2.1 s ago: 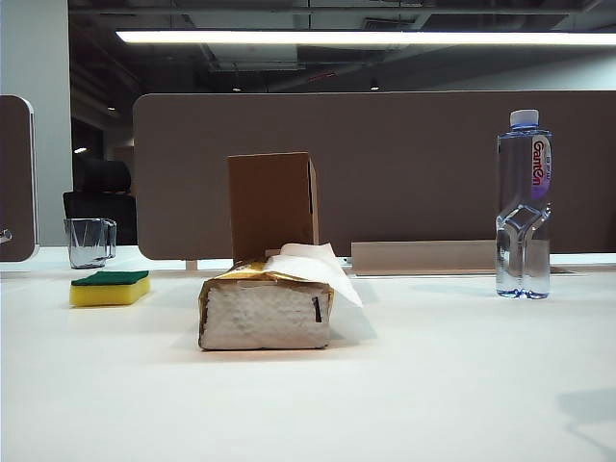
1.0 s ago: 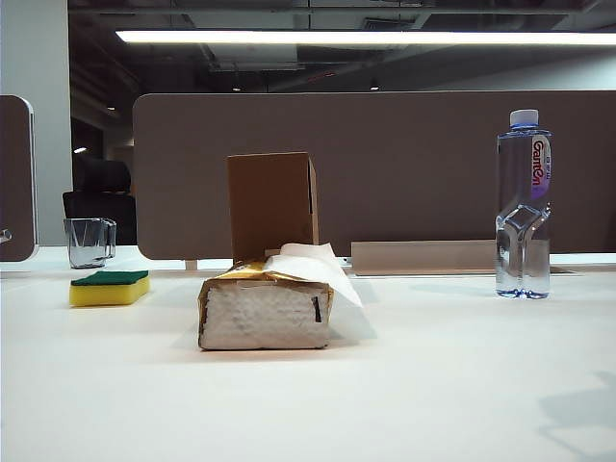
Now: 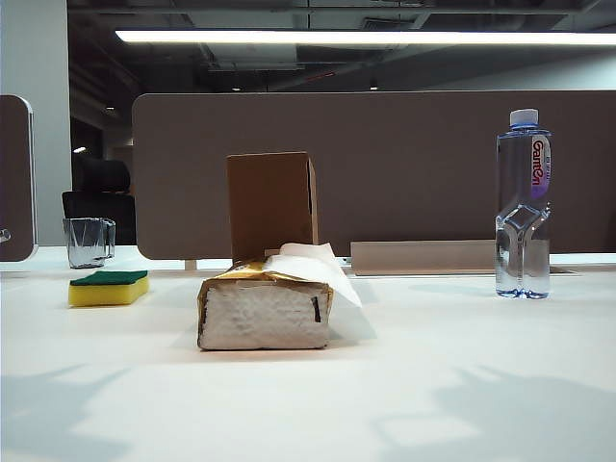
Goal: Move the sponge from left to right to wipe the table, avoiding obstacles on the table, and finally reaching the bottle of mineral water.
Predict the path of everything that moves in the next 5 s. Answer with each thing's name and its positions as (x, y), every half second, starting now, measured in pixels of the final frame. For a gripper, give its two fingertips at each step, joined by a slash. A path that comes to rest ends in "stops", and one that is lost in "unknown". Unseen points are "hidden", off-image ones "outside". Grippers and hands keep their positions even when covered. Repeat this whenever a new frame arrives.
robot's left gripper: outside (12, 11)/outside (54, 100)/(114, 57) (48, 159)/(103, 124) (68, 222)/(120, 191) (75, 261)/(126, 233) (77, 282)/(128, 255) (78, 294)/(130, 268) (87, 294)/(139, 271) (90, 296)/(123, 282) (102, 291)/(108, 289)
robot's right gripper: outside outside outside outside outside/(476, 11) outside/(471, 19) outside/(471, 19) outside/(470, 21) outside/(470, 21) outside/(470, 21) outside/(469, 11)

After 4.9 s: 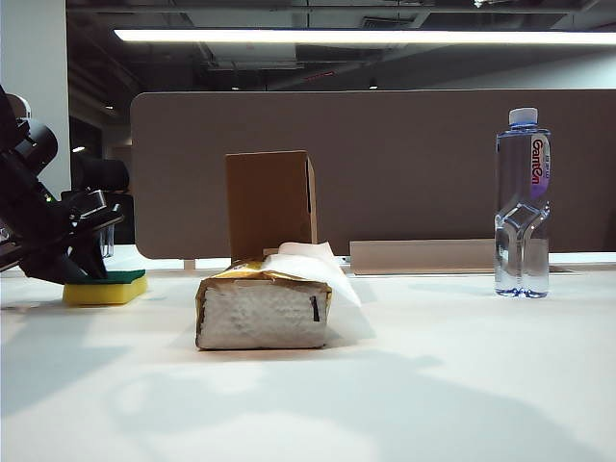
yellow and green sponge: (105, 288) (104, 288) (98, 289) (86, 291) (74, 295) (64, 297) (51, 300) (39, 308) (21, 316) (6, 325) (1, 336)
robot's left gripper: (100, 293)/(111, 288) (102, 293)/(105, 291) (96, 297)/(99, 297) (85, 297)/(88, 296) (74, 302)/(77, 301) (66, 301)/(69, 300) (52, 305)/(55, 304) (46, 319)/(50, 318) (25, 328)/(28, 327) (5, 340)/(9, 338) outside

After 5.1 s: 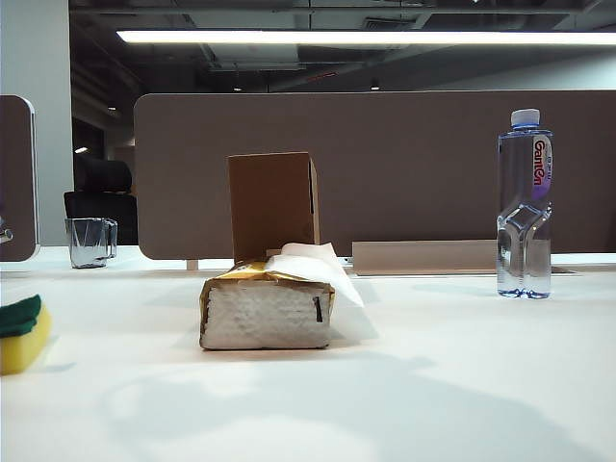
yellow and green sponge: (0, 339) (2, 358) (45, 367) (106, 383) (194, 376) (223, 376) (228, 378) (224, 382) (218, 386) stops
robot's left gripper: outside outside (46, 385)/(51, 383) (109, 393)/(115, 390) (195, 396)/(200, 392) (214, 396)/(221, 390) (211, 400)/(246, 370) (182, 398)/(226, 362) (167, 391)/(232, 339) (138, 384)/(212, 342) (86, 260)/(149, 223)
robot's right gripper: outside/(466, 5) outside outside outside outside outside outside outside stops

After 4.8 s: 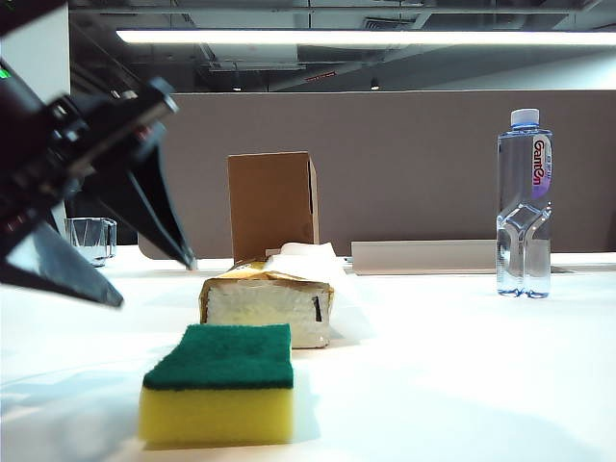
robot's left gripper: (125, 304)/(193, 264) (19, 212)/(80, 183) outside/(0, 66) outside outside outside outside outside outside outside outside
robot's right gripper: outside outside outside outside outside/(483, 11) outside/(447, 96) (319, 81)/(405, 210) (237, 228)/(340, 327) (208, 310)/(314, 389) (195, 324)/(297, 393) (217, 338)/(310, 388)

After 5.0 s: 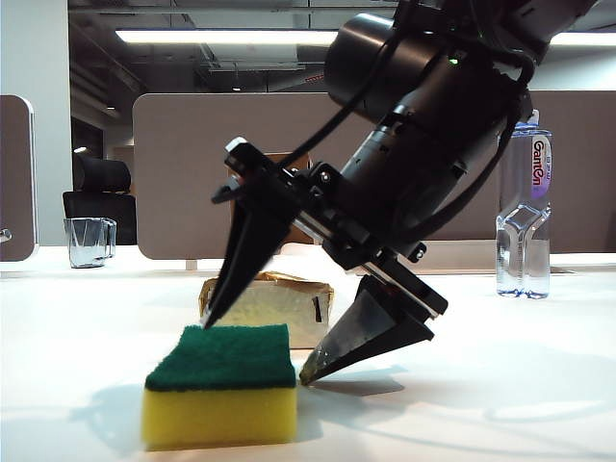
yellow and green sponge: (219, 387) (219, 387) (219, 387) (219, 389) (224, 383) (232, 382) (291, 378) (406, 370) (514, 366) (598, 363) (614, 363)
robot's right gripper: (217, 338)/(310, 388) (209, 349)/(308, 392) (228, 364)/(305, 396) (230, 382)/(293, 406) (255, 409)/(257, 410) (269, 411)/(271, 412) (319, 403)/(322, 404) (425, 395)/(428, 396) (520, 392)/(522, 393) (610, 389)/(613, 390) outside

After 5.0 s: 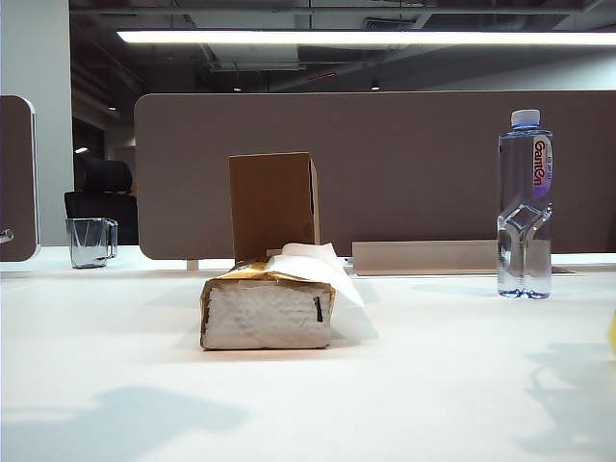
yellow and green sponge: (614, 363) hidden hidden (614, 335) (614, 317) (589, 301) (576, 298) (564, 298) (569, 300) stops
robot's right gripper: outside outside outside outside outside (581, 315)/(583, 315) (569, 310)/(579, 313) (543, 298)/(601, 313) (554, 245)/(611, 261) (559, 189)/(614, 204) (575, 121)/outside

